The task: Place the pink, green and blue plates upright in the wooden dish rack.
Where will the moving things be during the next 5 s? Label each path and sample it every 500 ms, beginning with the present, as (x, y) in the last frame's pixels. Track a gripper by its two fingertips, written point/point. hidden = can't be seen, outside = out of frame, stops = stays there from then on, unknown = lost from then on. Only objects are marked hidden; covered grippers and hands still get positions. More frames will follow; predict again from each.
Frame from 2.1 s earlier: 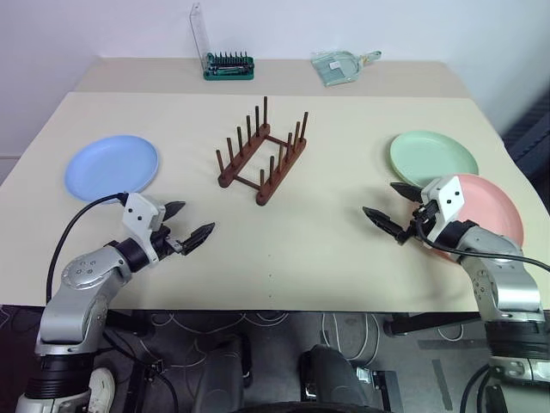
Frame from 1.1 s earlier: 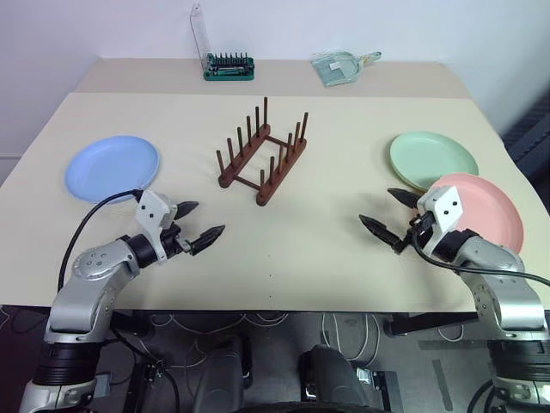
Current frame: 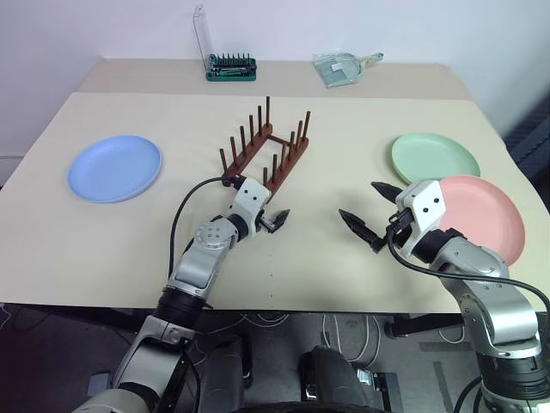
wooden dish rack: (263, 157) (280, 168) (301, 182) (318, 193) (319, 193) (318, 190) (316, 186) stops
pink plate: (473, 221) (473, 221) (473, 221) (473, 221) (473, 221) (473, 221) (473, 221) (473, 221) (473, 221) (476, 223) (450, 191)
left gripper: (265, 194)/(290, 209) (267, 200)/(285, 215) (269, 209)/(279, 223) (266, 218)/(270, 231) (247, 228)/(250, 236) (259, 230)/(260, 233) (273, 220)/(274, 223) (273, 227)/(274, 230) (289, 243)/(290, 248) (297, 238)/(299, 244) (291, 233)/(292, 238)
right gripper: (339, 209)/(371, 182) (339, 222)/(369, 195) (339, 238)/(367, 210) (342, 250)/(365, 225) (355, 243)/(361, 236) (353, 232)/(356, 229) (350, 222)/(353, 220) (361, 229)/(370, 221) (409, 254)/(441, 226) (431, 253)/(447, 241) (421, 216)/(425, 212)

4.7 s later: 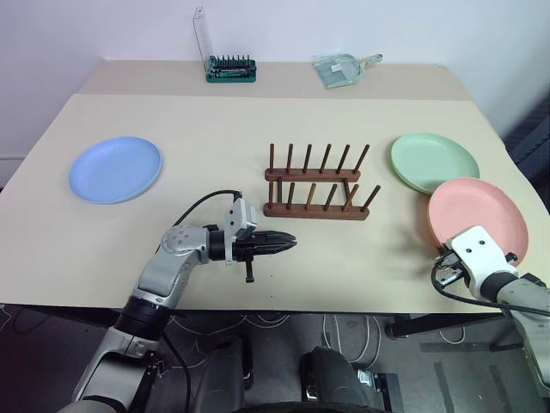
pink plate: (478, 225) (431, 169) (384, 113) (367, 103) (372, 125) (376, 145) (375, 157) stops
green plate: (435, 163) (435, 163) (435, 163) (435, 163) (435, 163) (435, 163) (435, 163) (435, 163) (437, 163) (510, 138) (383, 27)
left gripper: (296, 238)/(297, 244) (287, 230)/(289, 235) (279, 221)/(281, 226) (275, 215)/(276, 220) (273, 211)/(274, 215) (273, 210)/(274, 214) (273, 210)/(274, 214) (278, 218)/(279, 222) (279, 225)/(281, 231) (278, 225)/(280, 230) (279, 217)/(281, 223)
right gripper: (439, 250)/(443, 245) (408, 194)/(412, 190) (378, 138)/(380, 134) (369, 123)/(371, 120) (376, 134)/(380, 132) (385, 145)/(388, 142) (423, 121)/(445, 118) (418, 159)/(435, 152) (421, 185)/(425, 181) (480, 169)/(483, 165) (374, 86)/(381, 82)

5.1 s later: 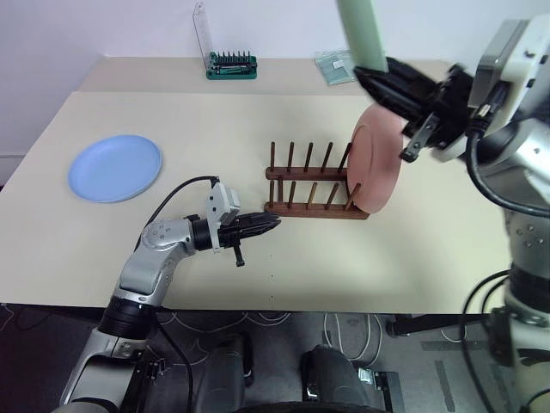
green plate: (357, 4) (333, 86) (331, 120) (333, 144) (329, 154) (329, 154) (331, 154) (331, 154) (333, 155) (347, 157) (351, 157)
blue plate: (113, 169) (113, 169) (113, 169) (113, 169) (113, 169) (113, 169) (113, 169) (111, 166) (126, 164) (205, 80) (252, 77)
left gripper: (279, 216)/(281, 221) (276, 218)/(278, 223) (274, 219)/(276, 224) (274, 219)/(276, 224) (274, 218)/(276, 223) (251, 183)/(262, 199) (70, 158)/(95, 153) (79, 182)/(89, 184) (89, 179)/(92, 182) (150, 74)/(154, 72) (195, 59)/(198, 58)
right gripper: (353, 70)/(361, 65) (327, 102)/(330, 100) (326, 127)/(328, 125) (327, 140)/(331, 138) (321, 140)/(348, 136) (310, 123)/(348, 89) (278, 169)/(307, 120) (274, 181)/(300, 132) (278, 190)/(304, 142) (269, 175)/(287, 127) (257, 166)/(263, 117)

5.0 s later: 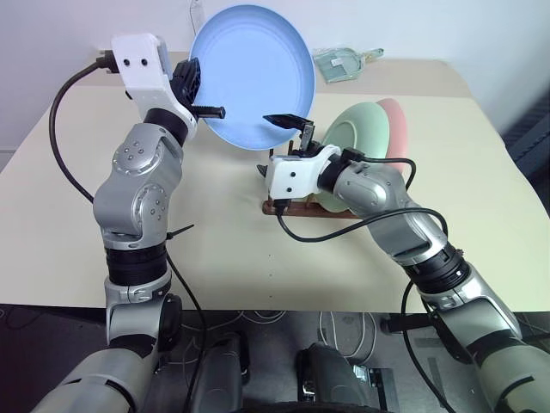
blue plate: (252, 77) (255, 71) (249, 69) (250, 43) (252, 55) (262, 92) (272, 121) (280, 143) (283, 151) stops
left gripper: (195, 59)/(198, 58) (195, 50)/(198, 48) (110, 10)/(155, 8) (85, 93)/(132, 89) (148, 150)/(183, 158) (193, 178)/(221, 197) (220, 195)/(243, 220) (219, 195)/(243, 221) (221, 196)/(245, 222) (226, 198)/(248, 223) (233, 200)/(254, 226)
right gripper: (257, 166)/(263, 117) (252, 145)/(252, 136) (248, 145)/(247, 137) (233, 107)/(237, 100) (233, 101)/(239, 95) (248, 115)/(253, 111) (260, 125)/(266, 122) (262, 128)/(283, 128) (283, 135)/(303, 133) (329, 151)/(336, 146) (352, 181)/(355, 176)

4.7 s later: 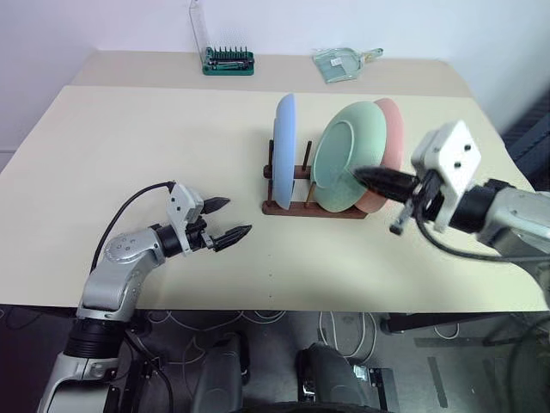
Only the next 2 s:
green plate: (350, 157) (348, 157) (347, 158) (327, 157) (327, 157)
left gripper: (230, 200)/(252, 225) (235, 200)/(256, 227) (240, 200)/(260, 228) (242, 198)/(264, 225) (238, 204)/(259, 231)
right gripper: (352, 174)/(355, 169) (352, 186)/(355, 182) (352, 199)/(355, 194) (338, 188)/(340, 182) (400, 145)/(403, 139)

